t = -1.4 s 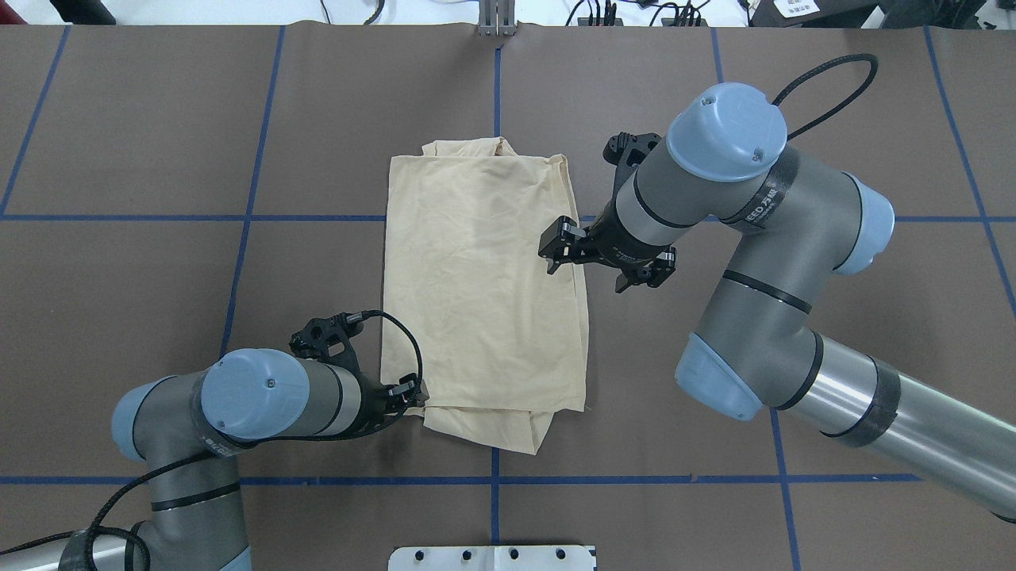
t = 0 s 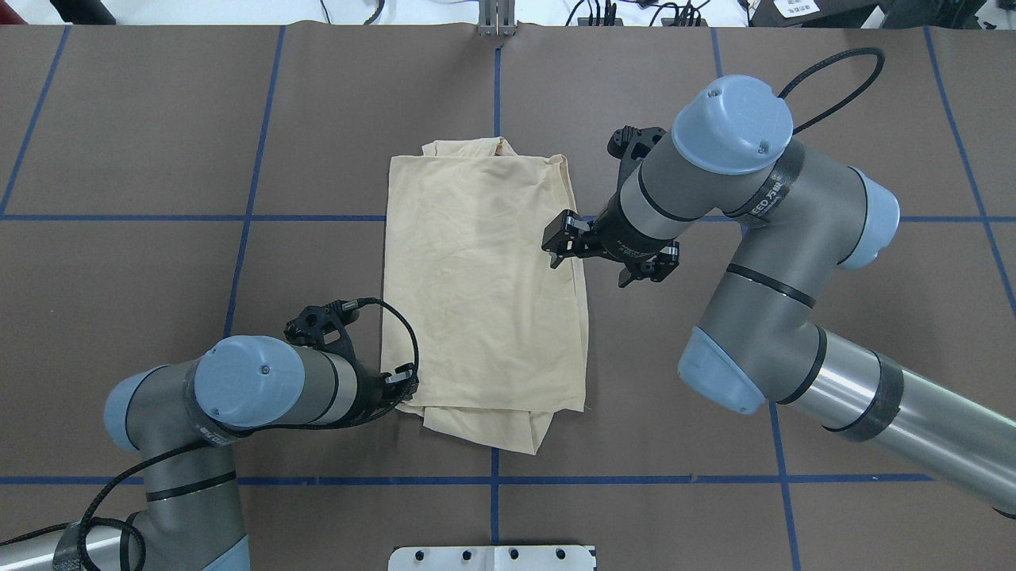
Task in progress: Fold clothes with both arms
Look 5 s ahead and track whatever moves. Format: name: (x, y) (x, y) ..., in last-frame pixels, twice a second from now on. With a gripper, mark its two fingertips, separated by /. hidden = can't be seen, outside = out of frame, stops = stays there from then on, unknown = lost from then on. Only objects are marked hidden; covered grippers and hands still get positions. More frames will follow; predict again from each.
robot's left gripper: (393, 399)/(410, 392) (391, 397)/(409, 389) (389, 393)/(406, 386) (396, 388)/(398, 387) (398, 379)/(400, 378) stops
robot's right gripper: (555, 264)/(617, 281) (557, 264)/(619, 281) (557, 264)/(619, 280) (557, 264)/(619, 280) (553, 268)/(615, 288) (520, 321)/(576, 354) (507, 381)/(560, 417) (501, 401)/(553, 435) (500, 399)/(551, 432) (506, 402)/(550, 430) (512, 407)/(542, 426)

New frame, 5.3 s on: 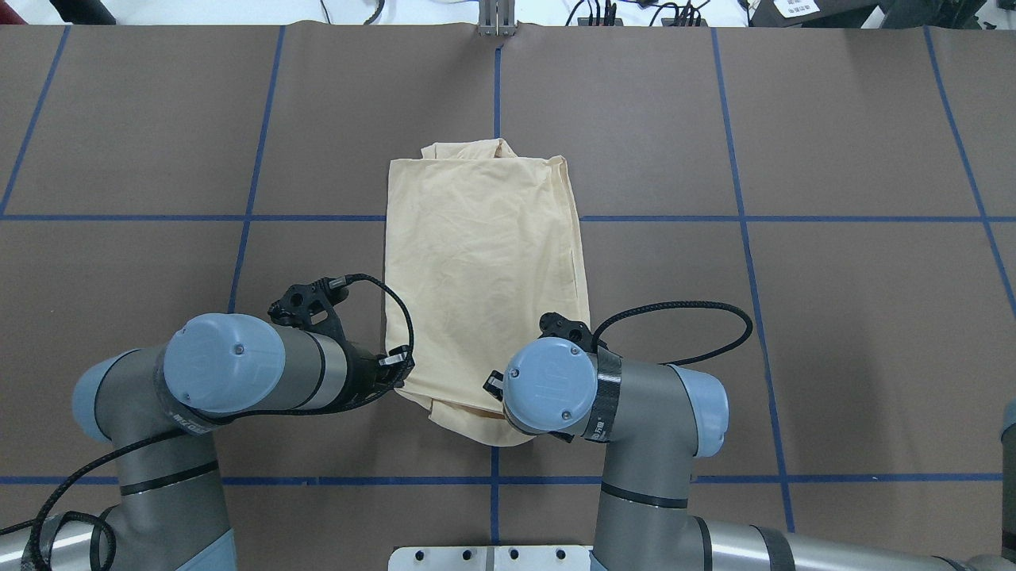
cream shirt: (486, 290) (486, 291) (491, 307) (493, 349) (493, 342) (495, 310) (494, 291) (491, 277) stops
robot's left gripper: (398, 379)/(400, 378) (399, 380)/(401, 379) (397, 390)/(399, 389) (410, 459)/(412, 458) (414, 454)/(416, 453) (418, 352)/(420, 352) (420, 259)/(422, 258) (428, 211)/(430, 210) (417, 198)/(419, 197) stops
robot's right gripper: (521, 409)/(532, 416) (530, 406)/(532, 408) (544, 422)/(547, 424) (530, 478)/(532, 479) (531, 452)/(534, 453) (544, 360)/(546, 361) (544, 278)/(546, 279) (534, 219)/(536, 220) (542, 215)/(544, 216) (533, 212)/(535, 213) (532, 212)/(535, 213)

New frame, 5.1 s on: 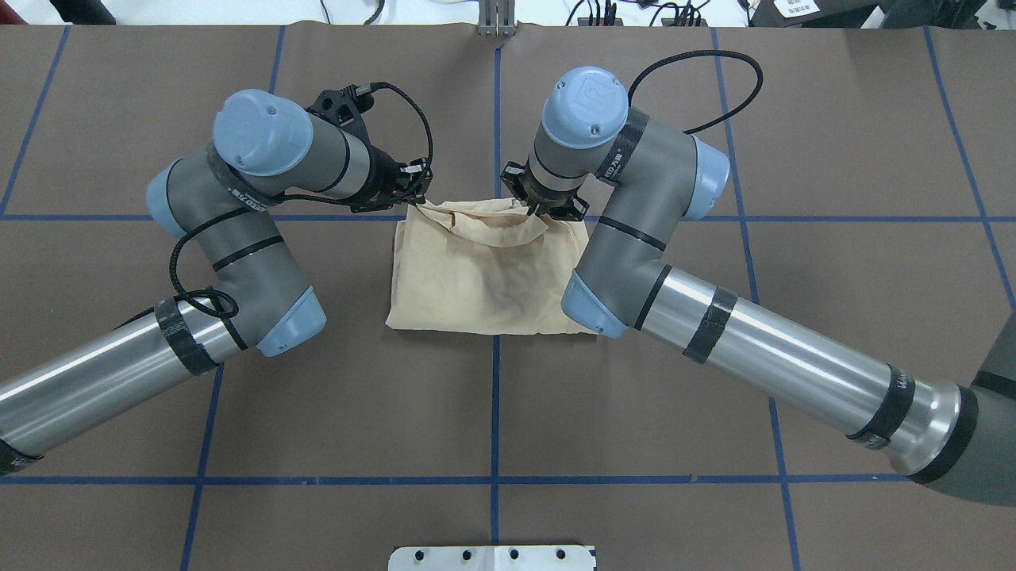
robot's left gripper: (420, 198)/(421, 197) (415, 200)/(418, 199) (383, 194)/(424, 177) (325, 175)/(376, 157) (290, 160)/(342, 145) (278, 156)/(330, 141) (272, 160)/(325, 145) (269, 161)/(321, 146) (265, 163)/(317, 148) (246, 144)/(299, 131) (180, 112)/(235, 100)
robot's right gripper: (533, 212)/(536, 213) (526, 198)/(561, 217) (520, 176)/(569, 203) (505, 185)/(557, 206) (474, 238)/(531, 252) (468, 265)/(524, 266) (458, 245)/(513, 243) (454, 211)/(509, 210) (464, 180)/(519, 179) (463, 142)/(520, 142) (512, 97)/(573, 102)

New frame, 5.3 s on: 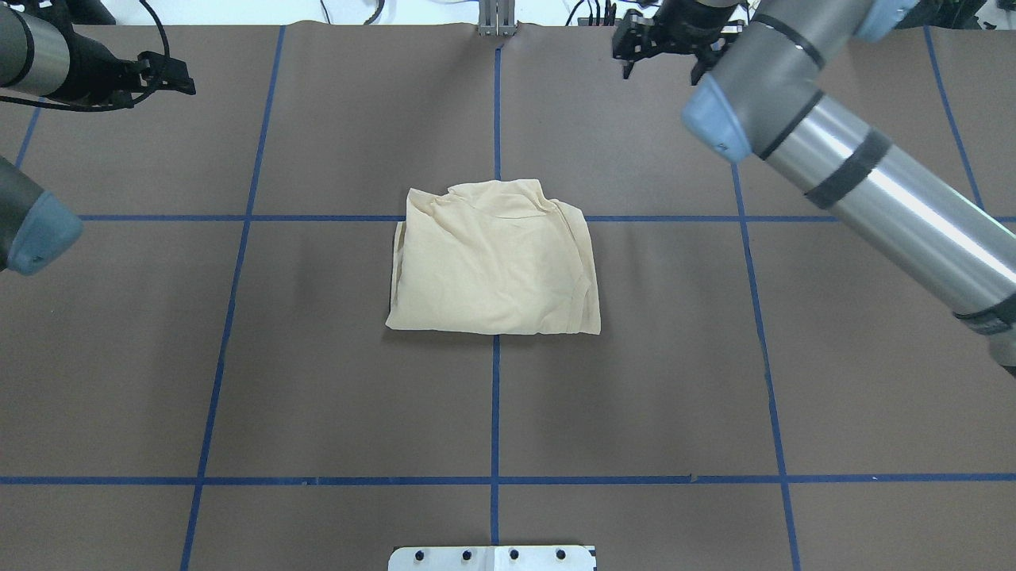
robot's left gripper: (135, 100)/(192, 89) (91, 117)/(150, 110) (20, 143)/(81, 145) outside outside outside outside outside outside stops
robot's right gripper: (623, 77)/(685, 82) (771, 108)/(831, 109) (870, 126)/(931, 120) (971, 157)/outside outside outside outside outside stops

